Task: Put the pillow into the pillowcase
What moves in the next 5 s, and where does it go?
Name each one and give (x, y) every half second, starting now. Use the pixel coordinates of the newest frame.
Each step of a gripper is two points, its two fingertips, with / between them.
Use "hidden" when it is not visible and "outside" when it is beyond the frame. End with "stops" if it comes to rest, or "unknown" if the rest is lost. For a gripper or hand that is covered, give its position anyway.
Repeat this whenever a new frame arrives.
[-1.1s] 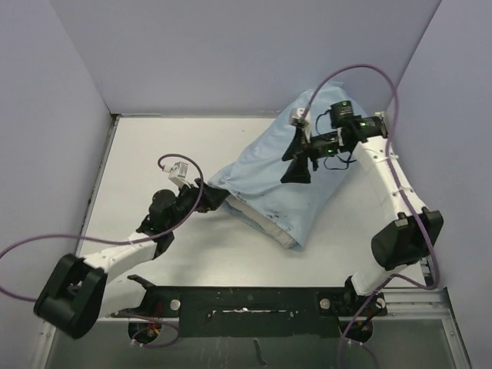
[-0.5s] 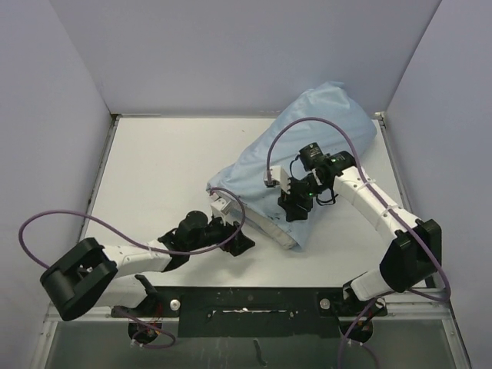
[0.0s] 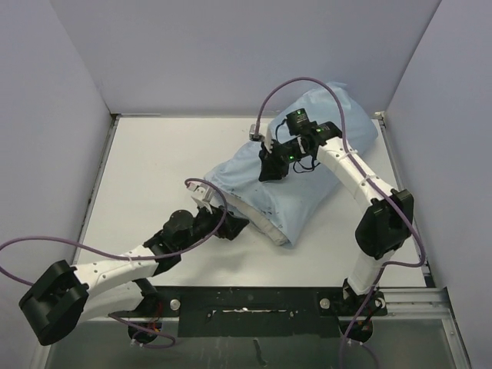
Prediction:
light blue pillowcase: (296, 162) (296, 162) (296, 162) (299, 162) (302, 161) (301, 161) (301, 161) (301, 166) (305, 174) (316, 180) (326, 184)
white pillow: (294, 165) (294, 165) (294, 165) (297, 164) (300, 164) (300, 163) (300, 163) (300, 167) (304, 176) (315, 181) (324, 185)
robot's left gripper: (234, 213)/(248, 220) (233, 218)/(241, 218) (245, 221)/(250, 221) (259, 204)/(260, 204) (242, 210)/(250, 211) (218, 203)/(232, 202) (237, 203)/(244, 200) (228, 200)/(239, 197) (221, 215)/(223, 214) (253, 206)/(254, 205) (233, 213)/(239, 209)
robot's right gripper: (260, 179)/(260, 177) (278, 204)/(280, 186) (276, 217)/(278, 204) (242, 192)/(241, 191) (272, 210)/(270, 193) (298, 197)/(305, 180) (287, 195)/(288, 193) (258, 187)/(257, 175) (268, 229)/(257, 205) (238, 211)/(237, 210) (256, 229)/(251, 215)

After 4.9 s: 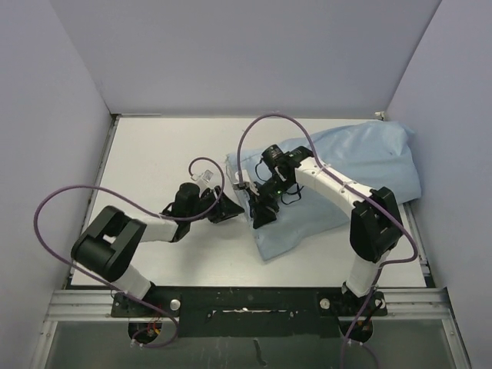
light blue pillowcase: (326, 184) (326, 184) (325, 186) (319, 196) (320, 205) stops
robot's left gripper: (237, 213)/(243, 209) (215, 204)/(229, 198) (240, 184)/(249, 178) (244, 179)/(244, 178) (214, 184)/(226, 176) (163, 120)/(184, 115) (151, 114)/(176, 111) (148, 123)/(174, 121) stops
robot's right gripper: (253, 228)/(250, 217) (285, 190)/(283, 169) (279, 179)/(280, 172) (260, 180)/(261, 175) (285, 172)/(292, 146) (331, 109)/(357, 94) (345, 99)/(377, 90) (342, 107)/(372, 99) stops

